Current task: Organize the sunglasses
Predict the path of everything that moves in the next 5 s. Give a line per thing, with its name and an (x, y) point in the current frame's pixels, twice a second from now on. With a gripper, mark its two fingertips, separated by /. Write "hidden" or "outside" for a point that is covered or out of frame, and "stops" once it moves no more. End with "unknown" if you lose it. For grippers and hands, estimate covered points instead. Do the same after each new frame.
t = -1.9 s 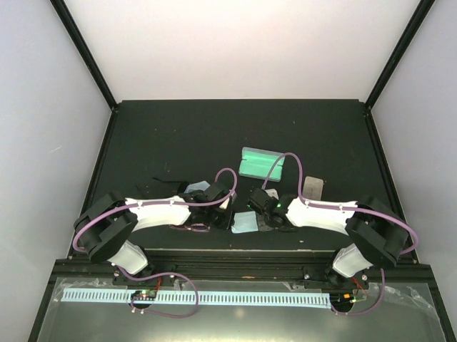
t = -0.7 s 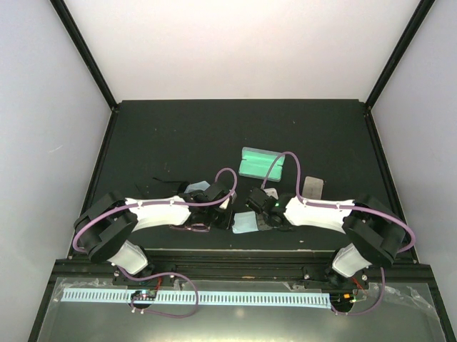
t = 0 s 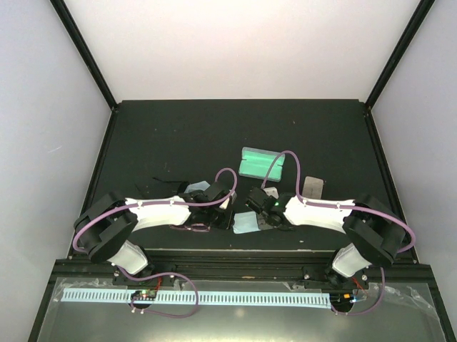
robot's left gripper: (234, 223)/(234, 223) (234, 223)/(234, 223) (235, 222)/(235, 222) (241, 219)/(241, 219) (241, 218)/(241, 218) (232, 217)/(239, 218) (231, 224)/(239, 224) (238, 225)/(239, 225) (235, 221)/(235, 221) (239, 222)/(245, 223) (241, 221)/(244, 221)
robot's right gripper: (269, 218)/(269, 218) (270, 218)/(270, 218) (269, 217)/(271, 217) (254, 214)/(257, 214) (254, 211)/(257, 211) (274, 208)/(283, 208) (267, 215)/(274, 215) (266, 215)/(266, 215) (270, 216)/(270, 216) (275, 220)/(275, 220) (275, 220)/(275, 220)

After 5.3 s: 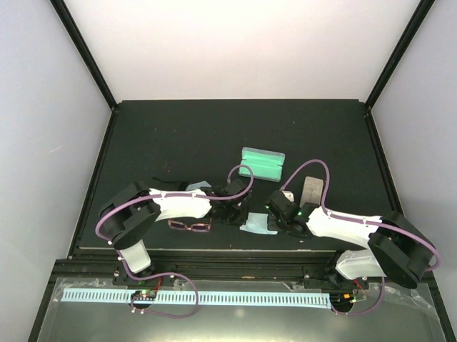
light blue cleaning cloth: (259, 224) (258, 222) (258, 191) (258, 169) stops
robot's left gripper: (242, 220)/(244, 220) (242, 219)/(242, 219) (242, 187)/(242, 187) (248, 159)/(248, 159) (248, 161)/(248, 161) (245, 163)/(247, 163) (242, 164)/(246, 165) (250, 165)/(250, 165) (248, 165)/(248, 165) (247, 165)/(249, 165) (215, 149)/(226, 148)
robot's right gripper: (275, 220)/(275, 220) (273, 218)/(273, 218) (269, 187)/(269, 187) (275, 168)/(275, 168) (277, 169)/(277, 169) (276, 167)/(276, 167) (274, 164)/(278, 165) (266, 167)/(267, 167) (268, 166)/(269, 166) (278, 165)/(282, 166) (263, 164)/(275, 166)

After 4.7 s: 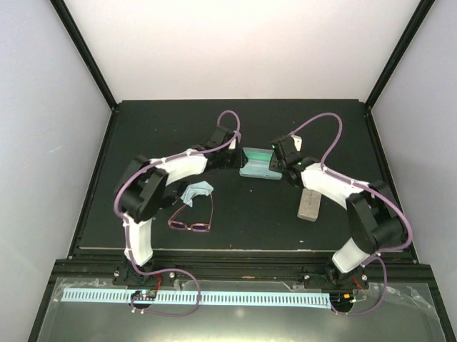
pink sunglasses: (191, 218) (191, 218) (191, 218) (199, 222) (222, 191) (226, 178) (224, 174) (223, 174) (226, 173) (224, 170) (222, 174)
robot's left gripper: (240, 160)/(247, 160) (191, 155)/(206, 153) (169, 168)/(186, 165) (162, 170)/(179, 167) (170, 172)/(187, 170) (201, 162)/(213, 161) (222, 162)/(223, 163) (223, 168)/(223, 168) (223, 164)/(223, 164) (218, 160)/(219, 161) (218, 165)/(218, 165)
robot's right gripper: (278, 159)/(285, 161) (231, 184)/(244, 182) (206, 213)/(217, 210) (217, 215)/(217, 215) (239, 186)/(239, 186) (249, 145)/(249, 145) (233, 137)/(233, 137) (225, 138)/(225, 138) (230, 145)/(238, 130) (248, 124)/(262, 117) (221, 157)/(226, 147)

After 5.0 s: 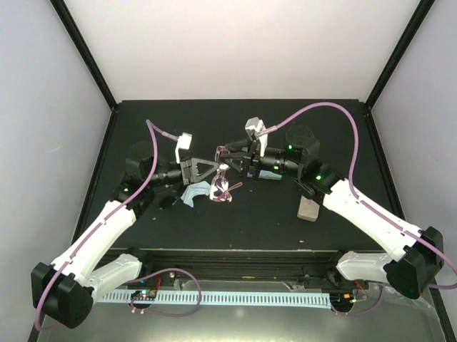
pink sunglasses: (222, 174) (221, 170) (217, 156) (223, 156) (233, 158) (247, 162) (261, 166) stops
robot's left gripper: (218, 165)/(218, 165) (214, 161)/(214, 161) (209, 147)/(209, 147) (217, 153)/(217, 153) (235, 150)/(235, 150) (262, 163)/(262, 164) (271, 163)/(271, 164) (271, 167)/(271, 168) (269, 166)/(269, 167) (266, 163)/(265, 173) (263, 160)/(263, 177)
robot's right gripper: (221, 158)/(226, 148) (238, 160)/(244, 151) (233, 184)/(234, 183) (221, 172)/(222, 172) (264, 167)/(267, 167) (294, 186)/(296, 187) (301, 191)/(304, 192) (304, 193)/(307, 195) stops

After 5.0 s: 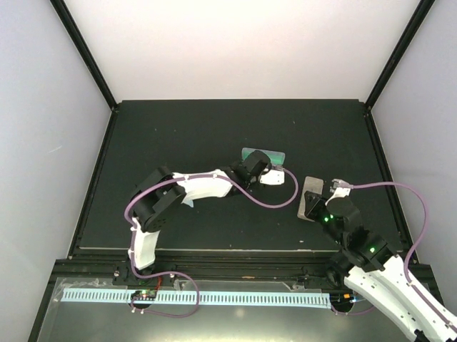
blue-grey glasses case with green lining: (261, 165) (261, 165) (261, 165) (261, 165) (261, 166) (261, 168) (261, 169) stops
robot's left gripper: (263, 160)/(263, 176) (245, 145)/(258, 158) (243, 183)/(250, 184) (246, 183)/(250, 183) (248, 180)/(253, 181) (247, 179)/(251, 180) (248, 178)/(251, 179) (228, 168)/(240, 169) (194, 163)/(213, 163) (188, 169)/(208, 170) (187, 170)/(207, 171)
robot's right gripper: (306, 193)/(309, 194) (288, 179)/(296, 181) (265, 144)/(276, 146) (260, 145)/(267, 146) (259, 149)/(265, 149) (259, 151)/(263, 152) (257, 168)/(261, 169) (256, 150)/(275, 152) (258, 158)/(276, 161) (246, 181)/(267, 180) (250, 186)/(267, 184)

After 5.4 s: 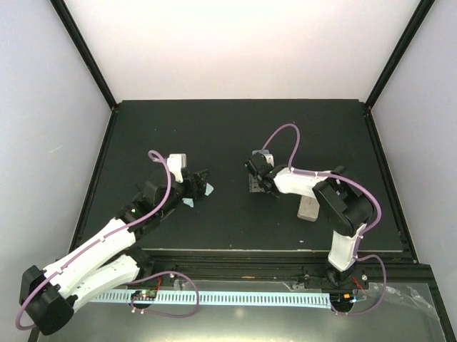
blue-grey glasses case with green lining: (261, 170) (265, 156) (269, 148) stops
beige glasses case with green lining: (311, 199) (311, 199) (311, 199) (310, 199) (310, 199) (304, 196) (277, 186) (251, 175) (235, 169) (237, 168) (239, 169)
robot's left gripper: (188, 171)/(208, 171) (189, 172)/(208, 172) (189, 174)/(209, 175) (189, 175)/(211, 177) (195, 182)/(215, 186) (196, 183)/(216, 187) (213, 184)/(228, 187) (225, 176)/(234, 178) (232, 165)/(235, 169) (235, 164)/(236, 169) (232, 167)/(234, 175)
robot's right gripper: (255, 182)/(272, 181) (261, 155)/(277, 156) (261, 161)/(284, 161) (295, 176)/(320, 183) (301, 198)/(323, 207) (299, 202)/(316, 208) (268, 192)/(280, 194) (243, 186)/(247, 186) (239, 181)/(241, 181) (246, 177)/(245, 179) (257, 166)/(254, 171)

